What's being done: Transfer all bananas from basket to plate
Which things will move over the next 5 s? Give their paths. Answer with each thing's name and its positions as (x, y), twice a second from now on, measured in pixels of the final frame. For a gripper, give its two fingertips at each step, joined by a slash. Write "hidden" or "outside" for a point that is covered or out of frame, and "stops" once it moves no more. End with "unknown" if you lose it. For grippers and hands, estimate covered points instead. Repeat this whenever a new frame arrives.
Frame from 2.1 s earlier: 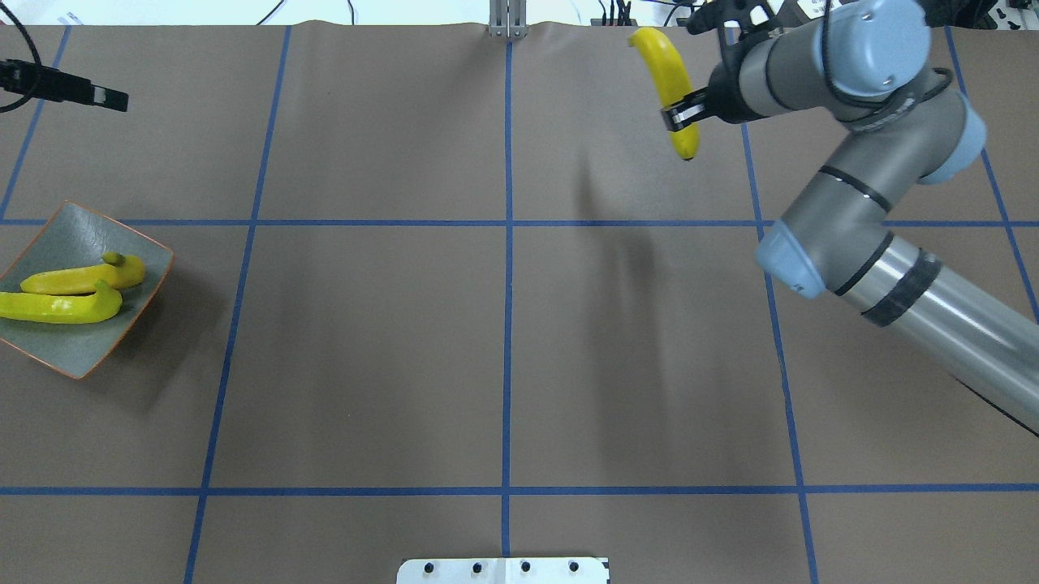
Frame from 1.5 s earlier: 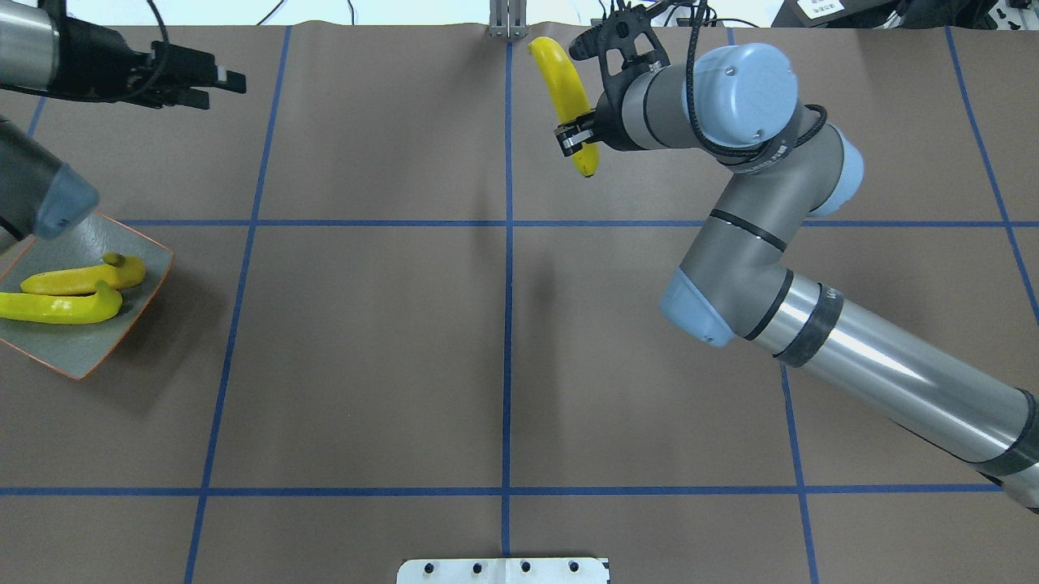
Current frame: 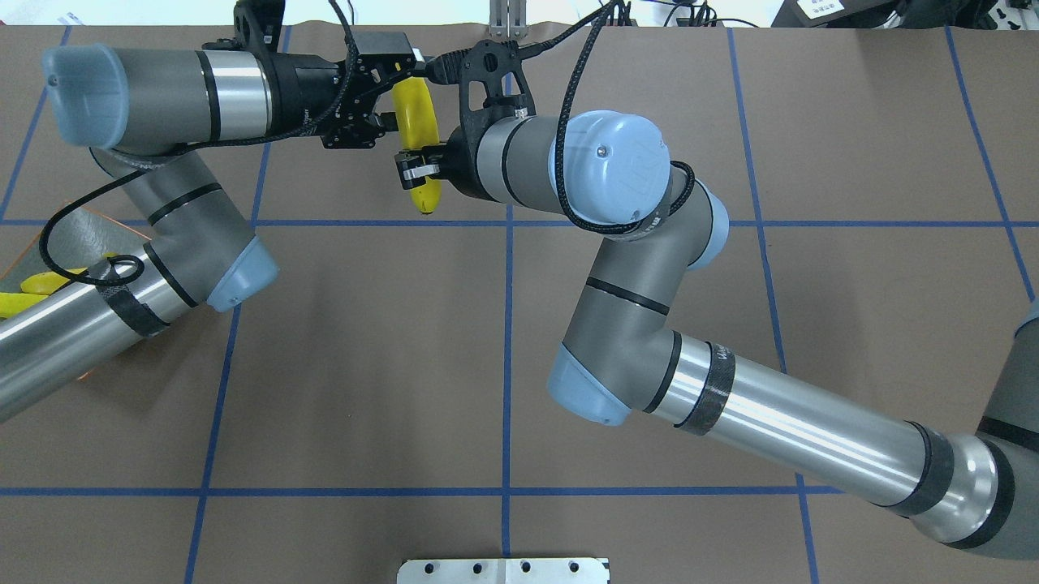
short yellow banana: (417, 133) (410, 120) (433, 154) (432, 140) (350, 136) (205, 142) (100, 148) (68, 180) (48, 208) (52, 229) (67, 248)
robot's left gripper: (415, 118)/(439, 69) (426, 109)/(441, 79) (425, 106)/(437, 82) (411, 101)/(422, 79) (340, 99)/(350, 78) (186, 102)/(196, 87) (75, 112)/(87, 102) (40, 165)/(56, 159) (44, 185)/(62, 179) (50, 205)/(71, 200) (35, 208)/(77, 198)
robot's right gripper: (399, 160)/(427, 152) (394, 159)/(422, 151) (404, 135)/(462, 125) (482, 100)/(544, 94) (614, 41)/(671, 42) (750, 30)/(805, 21) (849, 40)/(902, 21) (862, 48)/(915, 28) stops

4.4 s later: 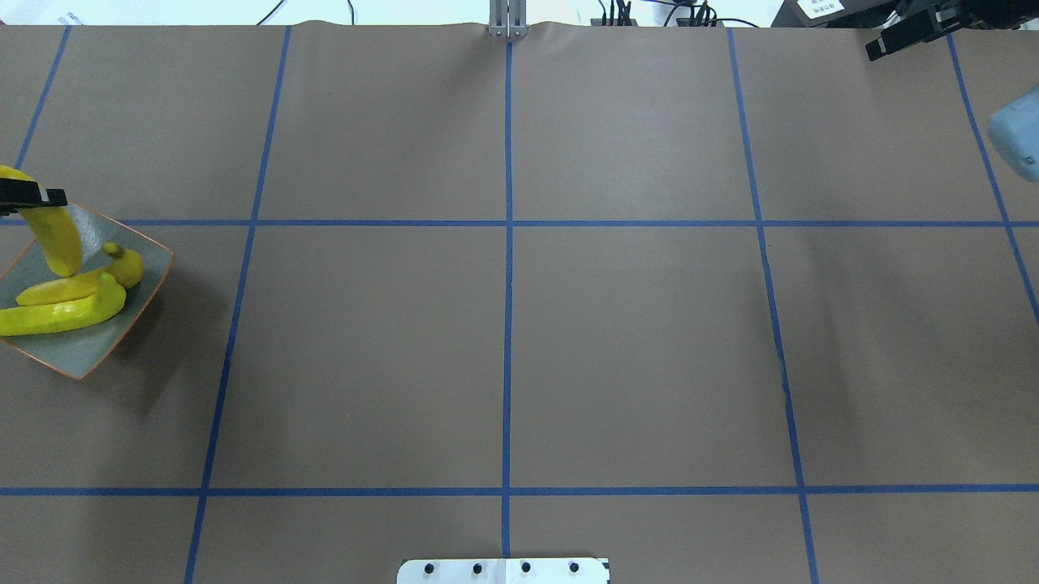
short yellow banana: (49, 224) (63, 243) (76, 261) stops
robot's left gripper: (48, 202)/(68, 197) (36, 208)/(77, 198) (38, 204)/(80, 194) (50, 191)/(91, 182) (58, 183)/(99, 173) (62, 177)/(103, 168) stops
robot's right gripper: (866, 54)/(919, 33) (866, 53)/(920, 33) (876, 53)/(928, 34) (984, 99)/(1034, 73) outside outside outside outside outside outside outside

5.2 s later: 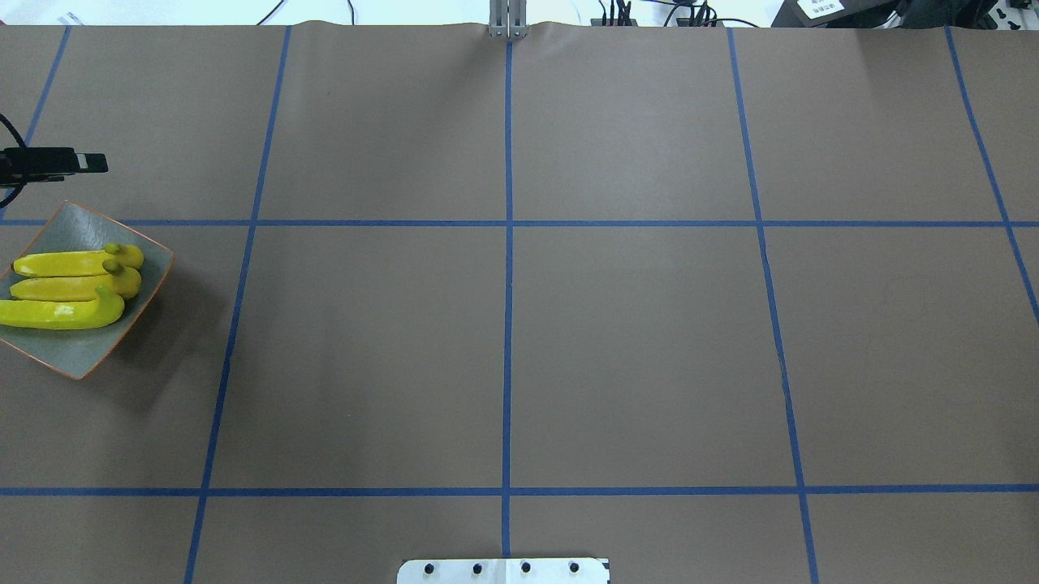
long curved yellow banana: hidden hidden hidden hidden hidden hidden (795, 122) (613, 138) (454, 148) (417, 130) (391, 111)
robot's left gripper: (67, 171)/(107, 163) (68, 171)/(107, 163) (68, 171)/(107, 163) (66, 173)/(106, 165) (70, 173)/(109, 165) (83, 166)/(122, 157) (108, 149)/(146, 138) (162, 133)/(196, 113) (256, 116)/(283, 77) (291, 115)/(316, 69) (292, 120)/(316, 74)
robot's right gripper: outside outside outside outside outside (978, 127)/(1004, 119) (767, 117)/(793, 113) (588, 141)/(615, 144) (444, 138)/(474, 145) (386, 128)/(419, 139) (382, 90)/(415, 107)

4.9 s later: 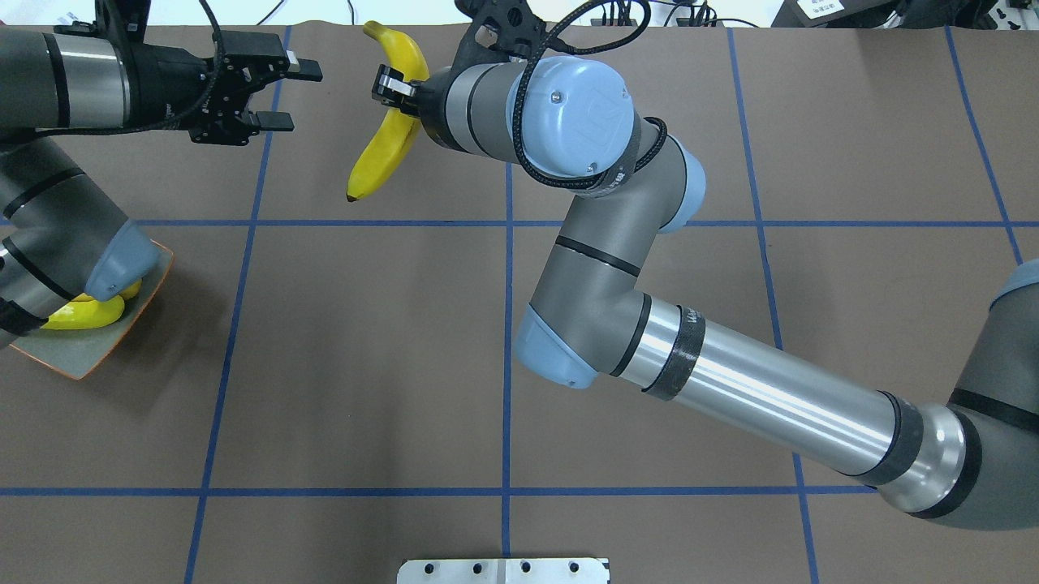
long curved yellow banana: (391, 112) (391, 106) (389, 107) (382, 121) (376, 135) (371, 151) (369, 163) (367, 165) (356, 174) (311, 181) (210, 188)
robot's left gripper: (291, 119)/(316, 73) (300, 153)/(322, 117) (338, 206)/(360, 185) (346, 215)/(368, 199) (347, 216)/(367, 202) (352, 219)/(366, 209) (353, 219)/(367, 210) (358, 219)/(367, 213) (356, 223)/(365, 217) (325, 240)/(334, 234) (210, 238)/(217, 238)
robot's right gripper: (385, 96)/(418, 112) (382, 86)/(414, 104) (380, 89)/(412, 108) (372, 105)/(405, 123) (366, 125)/(400, 141) (362, 139)/(396, 154) (359, 152)/(393, 166) (355, 151)/(389, 165) (350, 127)/(411, 153) (420, 104)/(485, 135) (539, 102)/(603, 119)

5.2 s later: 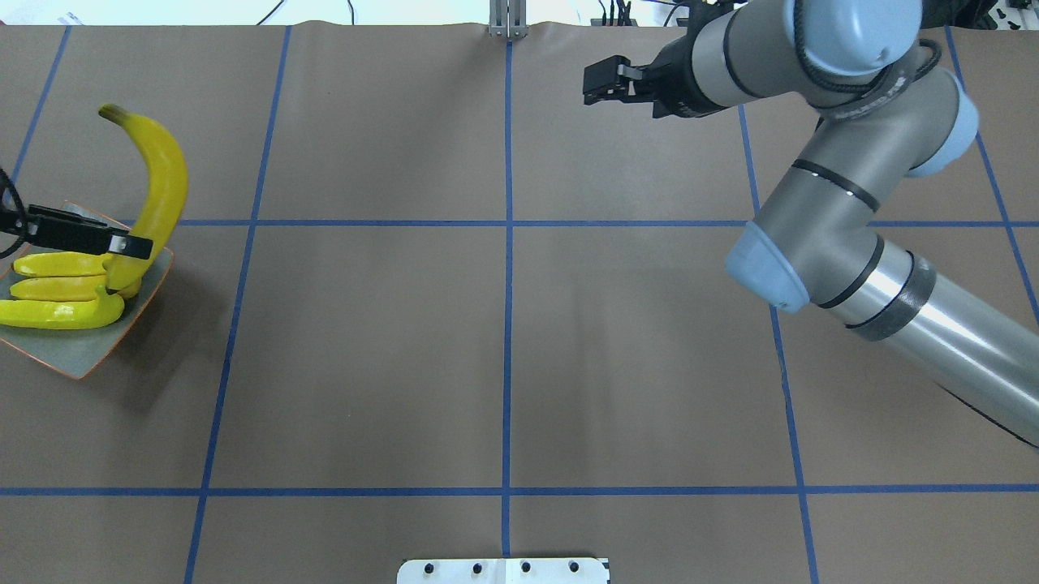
long curved yellow banana: (154, 193) (64, 251) hidden hidden hidden hidden hidden (23, 311) (36, 320) (56, 334) (58, 332)
robot's left gripper: (153, 244)/(158, 249) (60, 287)/(59, 302) (15, 329)/(13, 348) outside outside outside outside outside (8, 328)/(5, 354) (20, 328)/(18, 357) (27, 308)/(23, 357)
robot's right gripper: (588, 97)/(650, 110) (718, 99)/(776, 99) (766, 112)/(825, 106) stops

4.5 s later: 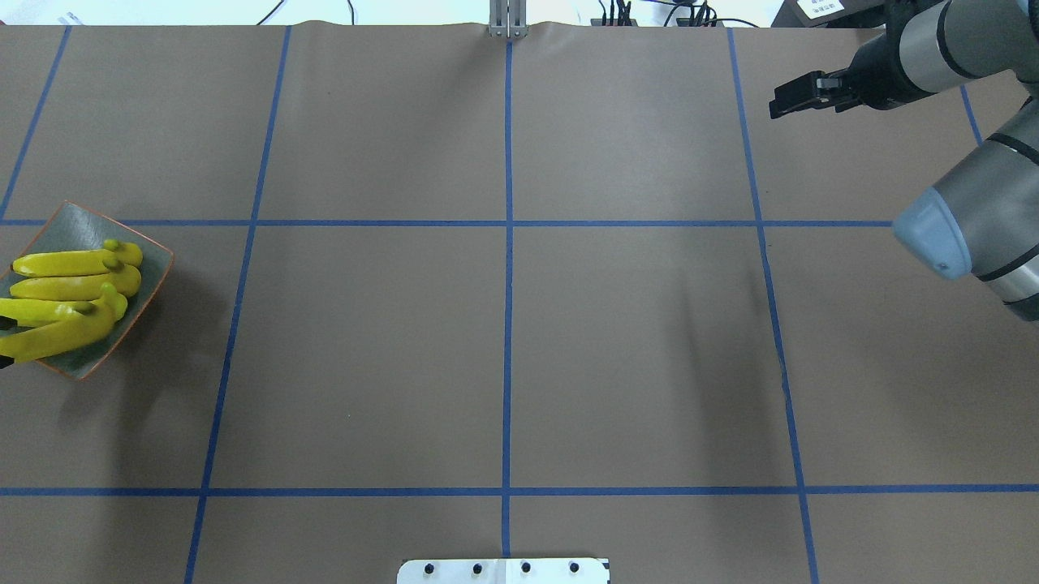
robot's left gripper: (20, 327)/(17, 358) (27, 307)/(24, 357) (25, 254)/(43, 298) outside outside outside outside outside outside outside outside
robot's right gripper: (769, 112)/(828, 106) (770, 113)/(829, 107) (776, 118)/(834, 112) (801, 117)/(859, 112) (882, 103)/(945, 90) (948, 136)/(1017, 117) (1032, 189)/outside outside outside outside outside

